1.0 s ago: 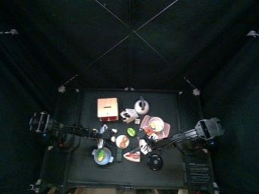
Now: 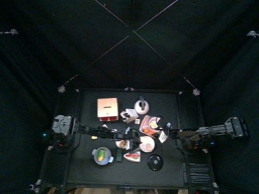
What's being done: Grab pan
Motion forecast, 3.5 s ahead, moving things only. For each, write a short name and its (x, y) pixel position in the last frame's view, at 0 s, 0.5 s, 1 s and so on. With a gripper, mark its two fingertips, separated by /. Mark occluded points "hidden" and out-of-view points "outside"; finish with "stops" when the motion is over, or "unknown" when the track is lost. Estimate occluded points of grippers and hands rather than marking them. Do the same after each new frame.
left gripper: (140, 147)/(142, 136) (135, 156)/(137, 145) (129, 165)/(133, 154) (124, 173)/(128, 161) (119, 174)/(121, 163) (117, 174)/(119, 163) stops
right gripper: (153, 136)/(150, 128) (153, 140)/(150, 132) (153, 144)/(150, 135) (152, 147)/(149, 138) (148, 146)/(145, 137) (146, 144)/(144, 137) (147, 141)/(146, 138) (149, 141)/(147, 138)

